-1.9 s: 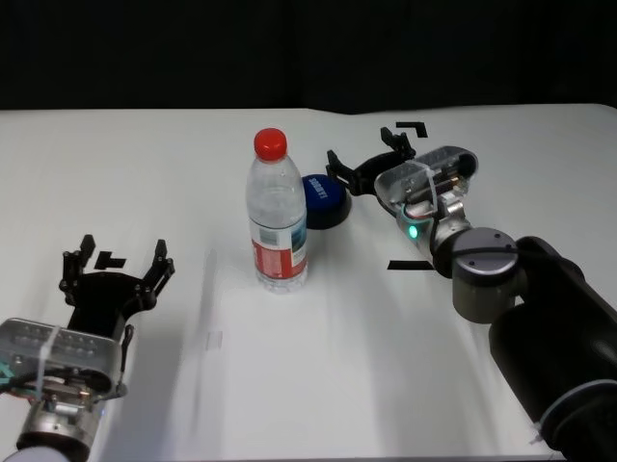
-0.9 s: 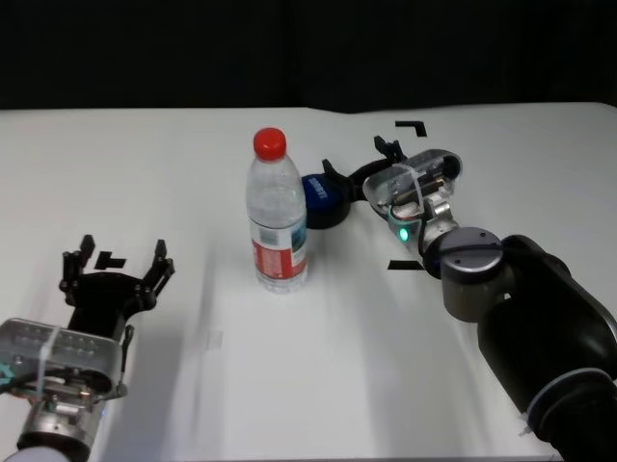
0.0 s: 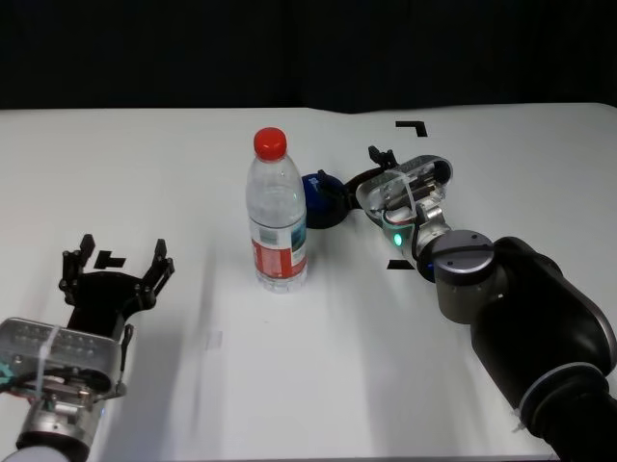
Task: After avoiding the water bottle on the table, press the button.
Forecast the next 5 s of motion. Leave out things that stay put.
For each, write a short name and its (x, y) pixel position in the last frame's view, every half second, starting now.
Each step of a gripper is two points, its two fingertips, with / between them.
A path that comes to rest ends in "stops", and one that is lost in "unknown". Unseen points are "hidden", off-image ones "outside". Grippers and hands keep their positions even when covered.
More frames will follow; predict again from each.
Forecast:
robot's right gripper: (320, 168)/(369, 147) (319, 176)/(366, 154) (319, 179)/(366, 157) (323, 165)/(372, 143) (330, 148)/(381, 127) (339, 140)/(392, 120) (350, 141)/(405, 123) (362, 149)/(418, 133) (370, 158)/(428, 142) (377, 165)/(436, 150) (385, 172)/(445, 157)

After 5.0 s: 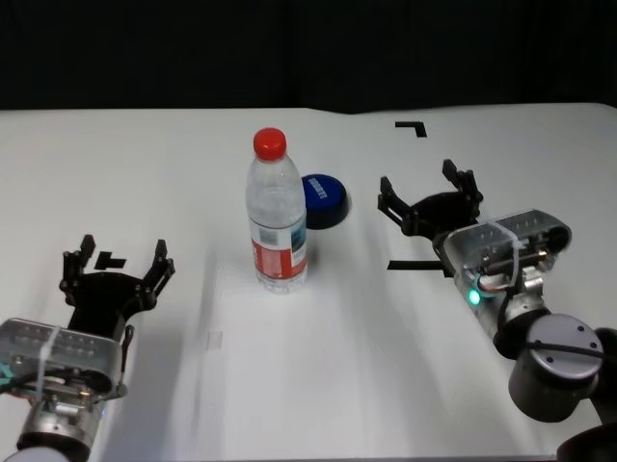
robot's right gripper: (385, 172)/(445, 157) (389, 182)/(450, 167) (391, 196)/(452, 181) (396, 204)/(457, 190) (394, 212)/(456, 196) (377, 221)/(438, 202) (358, 229)/(418, 209) (352, 237)/(411, 216) stops

